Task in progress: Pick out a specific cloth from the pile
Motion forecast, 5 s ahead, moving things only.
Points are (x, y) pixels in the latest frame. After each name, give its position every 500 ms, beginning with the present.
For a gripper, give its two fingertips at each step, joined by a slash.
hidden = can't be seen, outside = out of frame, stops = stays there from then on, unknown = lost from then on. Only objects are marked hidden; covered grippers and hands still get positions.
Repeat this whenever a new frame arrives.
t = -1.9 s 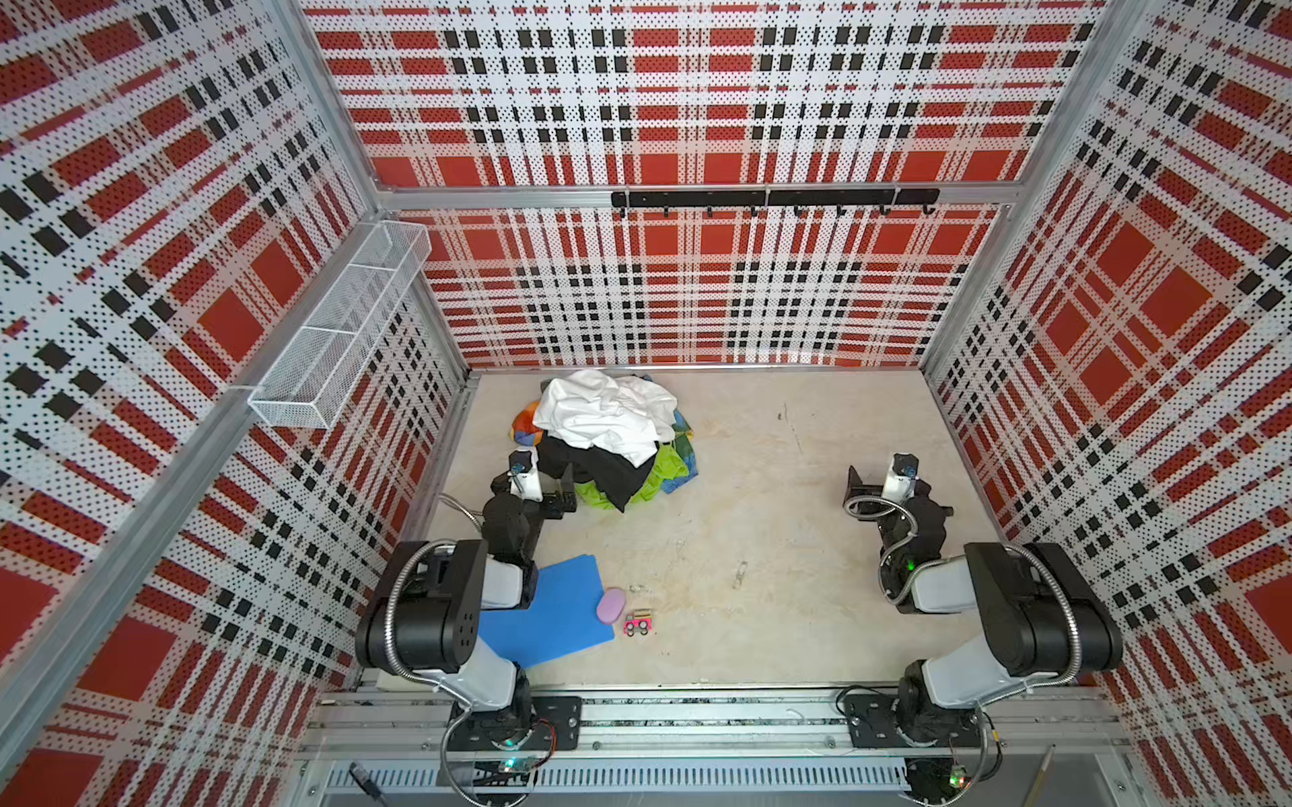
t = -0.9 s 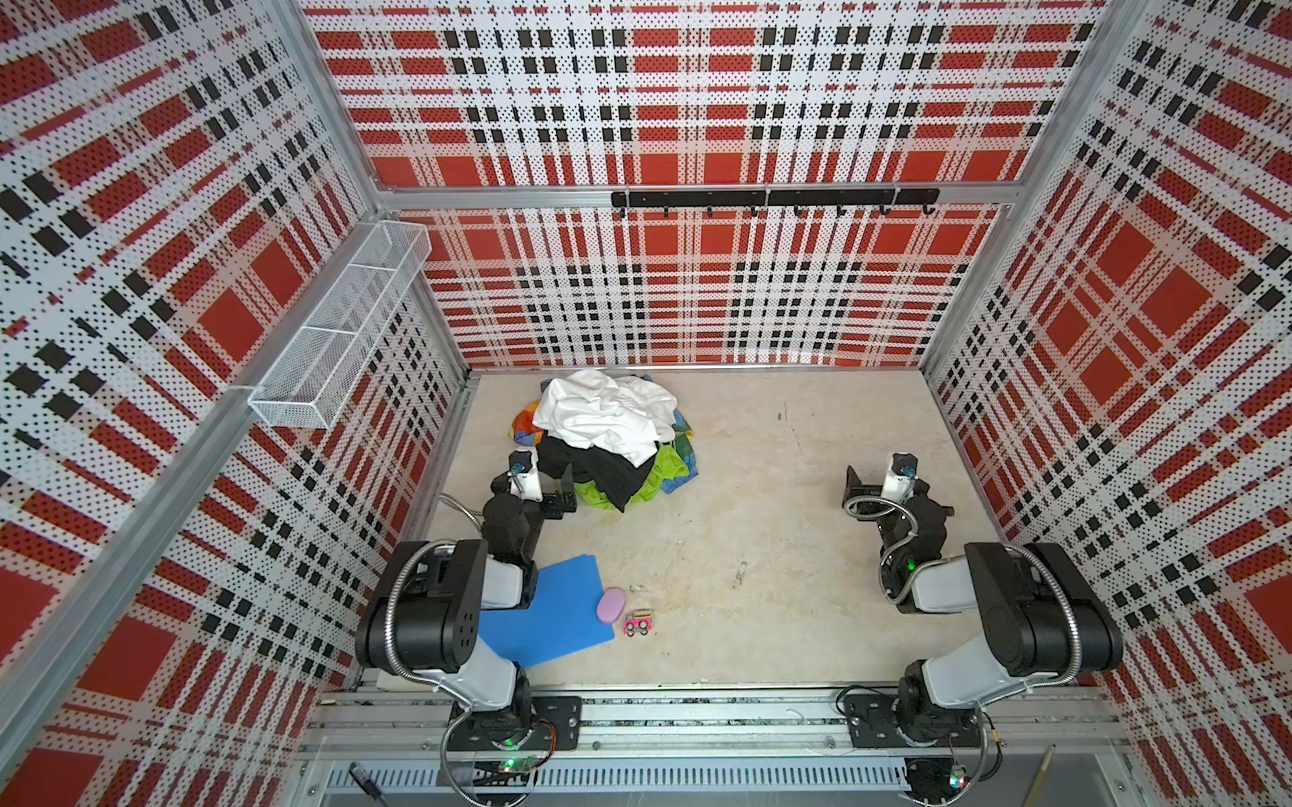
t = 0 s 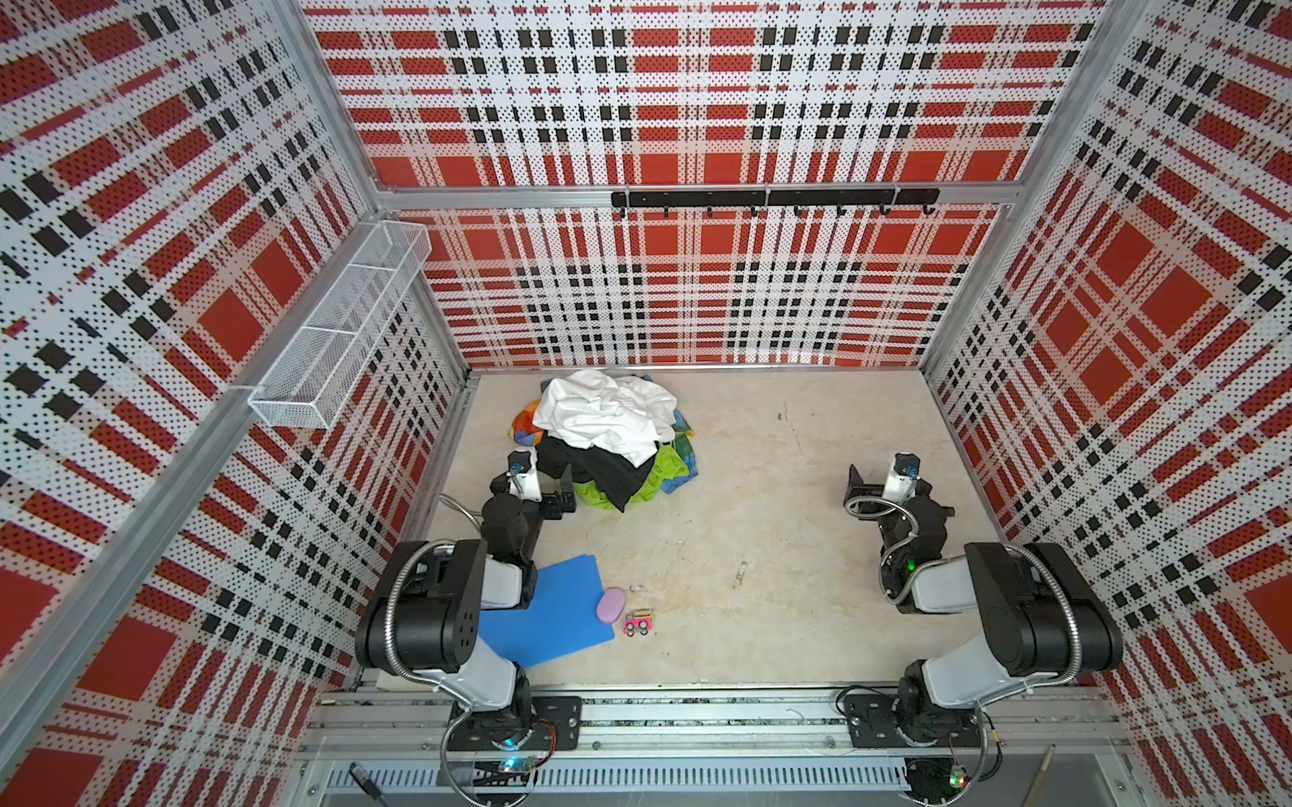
lime green cloth: (622, 462) (622, 462) (622, 462) (622, 462) (622, 462) (622, 462) (616, 462) (630, 460) (669, 456) stops
black cloth: (600, 456) (600, 456) (600, 456) (600, 456) (600, 456) (600, 456) (598, 458) (604, 454) (625, 436) (621, 444) (615, 448)
multicolored striped cloth: (604, 440) (604, 440) (604, 440) (604, 440) (604, 440) (604, 440) (604, 440) (624, 444) (650, 447) stops
left gripper: (507, 468)/(569, 466) (501, 470)/(563, 468) (505, 426)/(563, 422) (530, 373)/(570, 373) (573, 376)/(594, 385) (591, 397)/(608, 412) (594, 399)/(608, 410) (587, 391)/(600, 403) (575, 381)/(585, 395) stops
right gripper: (852, 464)/(917, 470) (866, 458)/(931, 466) (862, 422)/(927, 430) (765, 397)/(814, 399) (686, 417)/(712, 407) (652, 446)/(666, 426) (642, 452)/(652, 432) (644, 426)/(652, 416) (614, 385)/(622, 376) (620, 406)/(628, 396) (629, 417)/(637, 406)

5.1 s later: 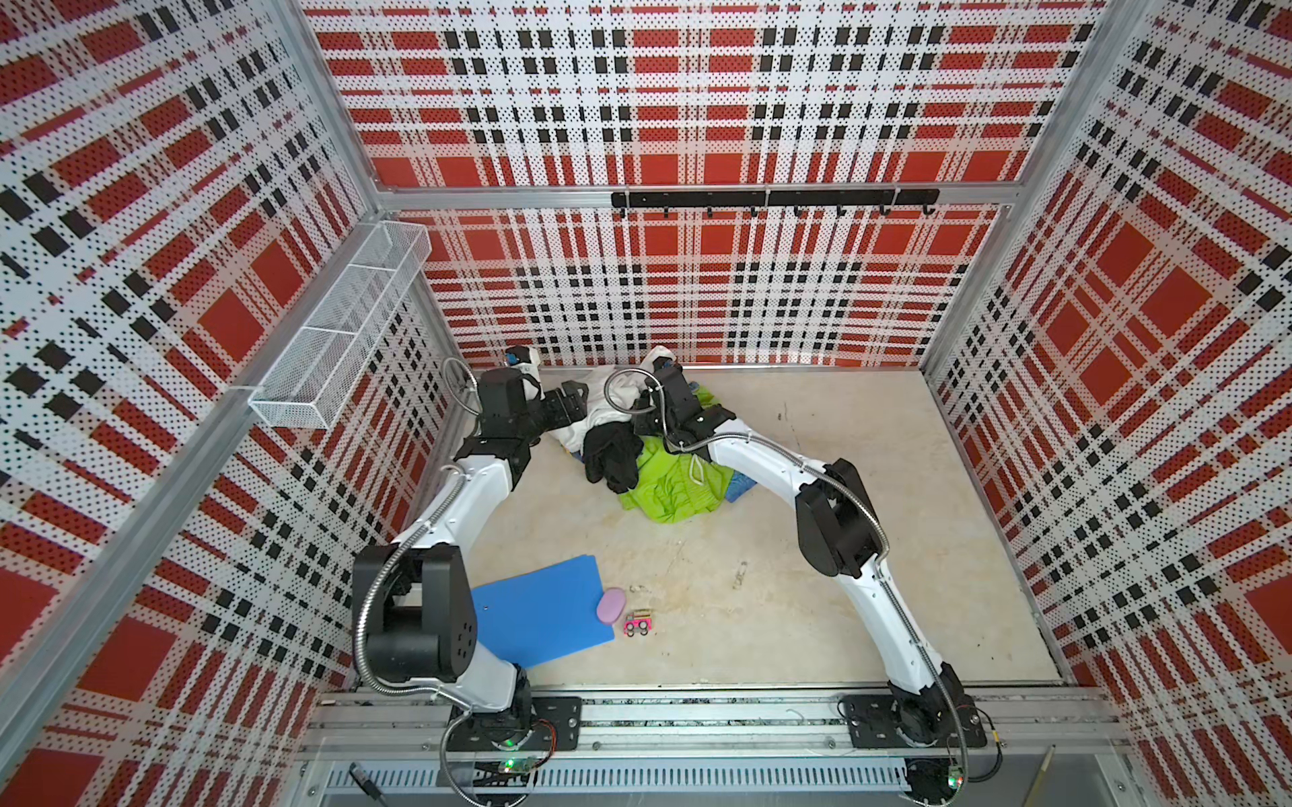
lime green cloth: (674, 458) (676, 456) (674, 452) (671, 445) (668, 442) (668, 442) (660, 439) (649, 434) stops
white cloth: (606, 403) (623, 383) (628, 373) (617, 370) (607, 371) (606, 371) (601, 369) (591, 365) stops
black cloth: (614, 448) (615, 438) (613, 432) (608, 426) (599, 426) (597, 426) (594, 423) stops
left gripper: (577, 383)/(587, 399) (620, 399)/(627, 420) (631, 402)/(637, 419) (624, 398)/(630, 412) (604, 399)/(611, 415) (587, 393)/(595, 410) (596, 382)/(600, 402) (600, 387)/(598, 412) stops
right gripper: (630, 418)/(638, 408) (654, 400)/(668, 388) (661, 414)/(680, 398) (669, 419)/(696, 403) (682, 411)/(711, 402) (690, 439)/(707, 424) (677, 458)/(688, 442) (660, 449)/(670, 436) (646, 442)/(654, 432) (656, 458)/(662, 450) (658, 450)/(664, 444)

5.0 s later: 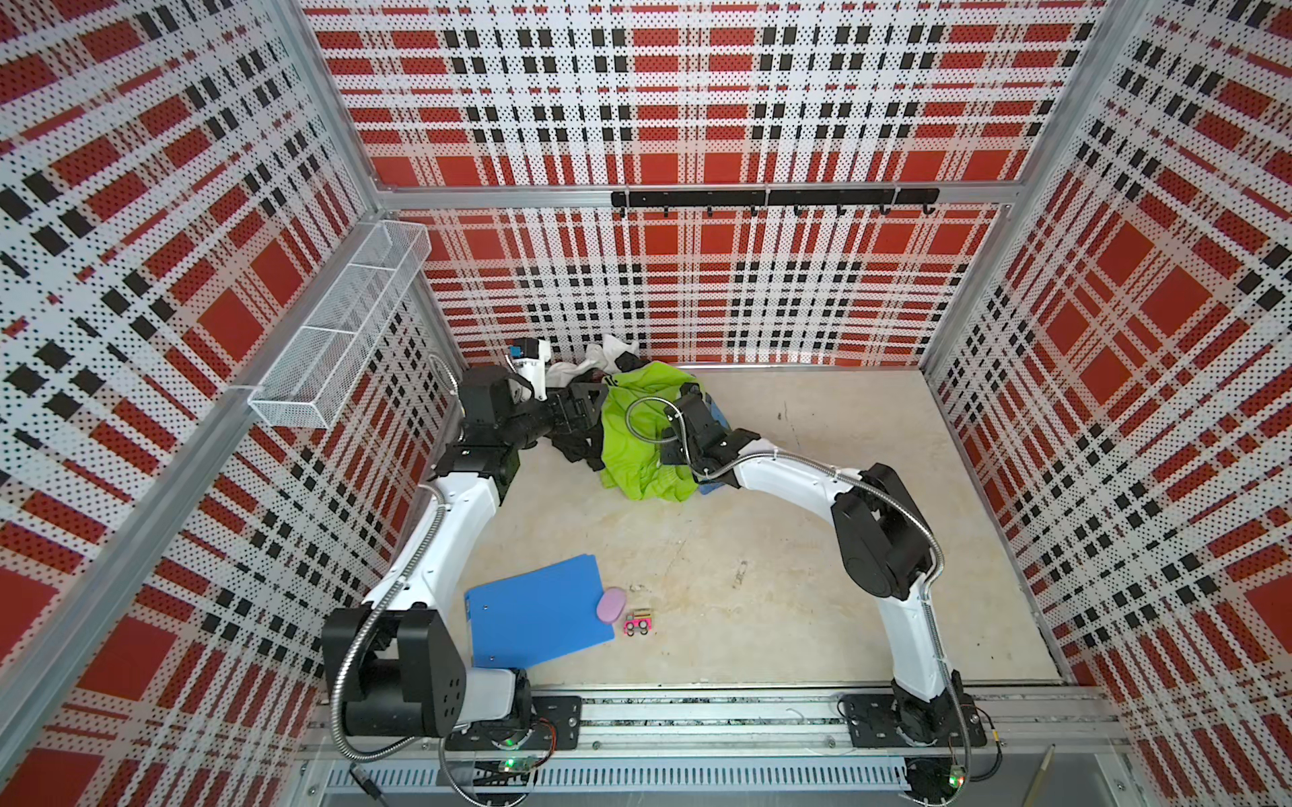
lime green cloth: (650, 430) (648, 403) (652, 373) (670, 339) (747, 321) (843, 358) (861, 426) (858, 477) (850, 497) stops
left gripper: (602, 387)/(598, 414) (606, 389)/(601, 418) (609, 389)/(603, 421) (633, 397)/(618, 431) (673, 418)/(652, 455) (688, 431)/(664, 464) (694, 437)/(667, 467) (699, 441)/(668, 471) stops
right gripper: (658, 450)/(664, 444) (664, 415)/(671, 409) (668, 385)/(674, 379) (686, 351)/(693, 346) (766, 336)/(774, 332) (866, 369)/(874, 365) (883, 429)/(891, 424) (874, 480)/(880, 474) (865, 520)/(872, 512) (864, 516)/(876, 501) (875, 465)/(895, 442)

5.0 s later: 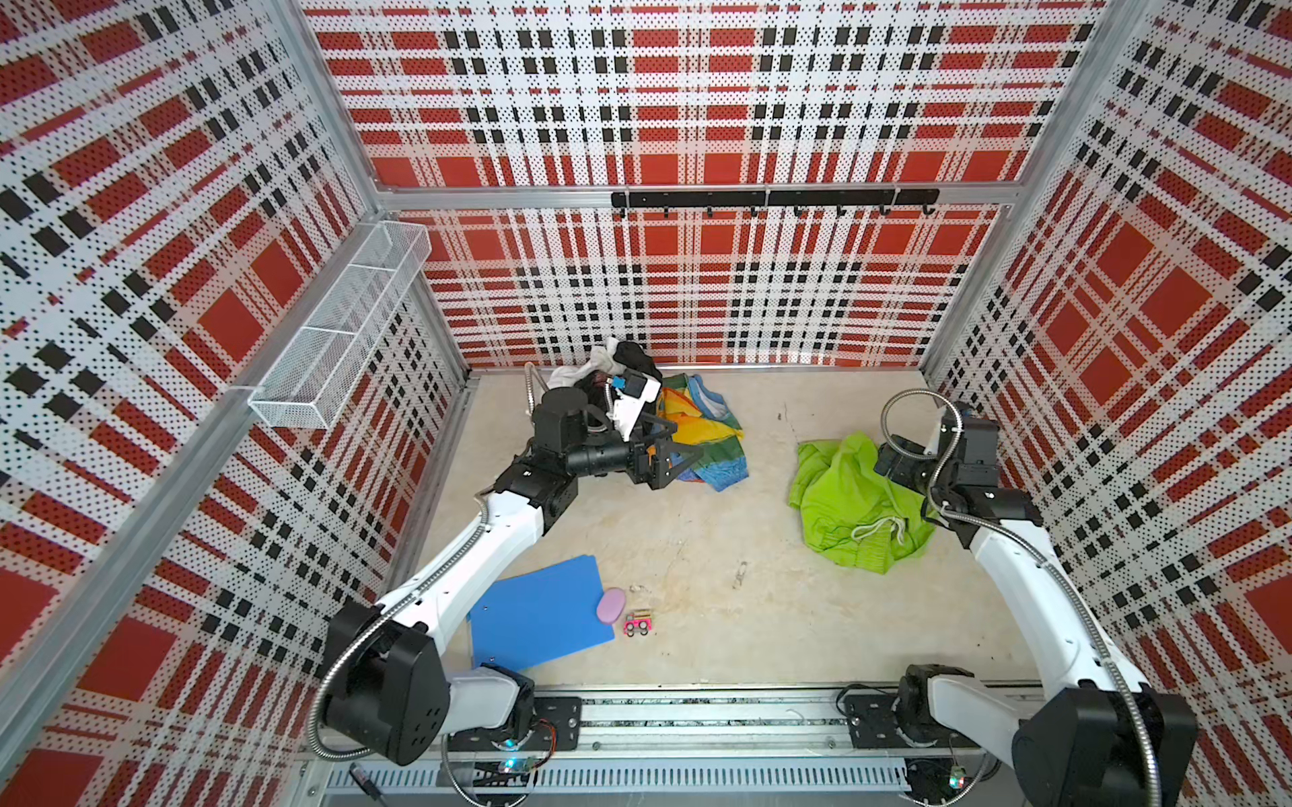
lime green cloth: (856, 500) (856, 502) (853, 494) (845, 473) stops
left gripper: (701, 450)/(668, 478) (701, 450)/(668, 478) (701, 450)/(668, 478) (701, 450)/(668, 478) (701, 449)/(668, 478) (688, 443)/(667, 468) (619, 433)/(649, 441) (522, 468)/(575, 468) (509, 472)/(567, 468) stops
right gripper: (876, 462)/(896, 438) (853, 488)/(868, 467) (833, 499)/(844, 483) (830, 475)/(839, 461) (836, 461)/(849, 444) (845, 465)/(865, 445) (847, 460)/(885, 449) (842, 463)/(891, 457) (852, 480)/(904, 472) (866, 480)/(929, 480) (868, 474)/(931, 480)

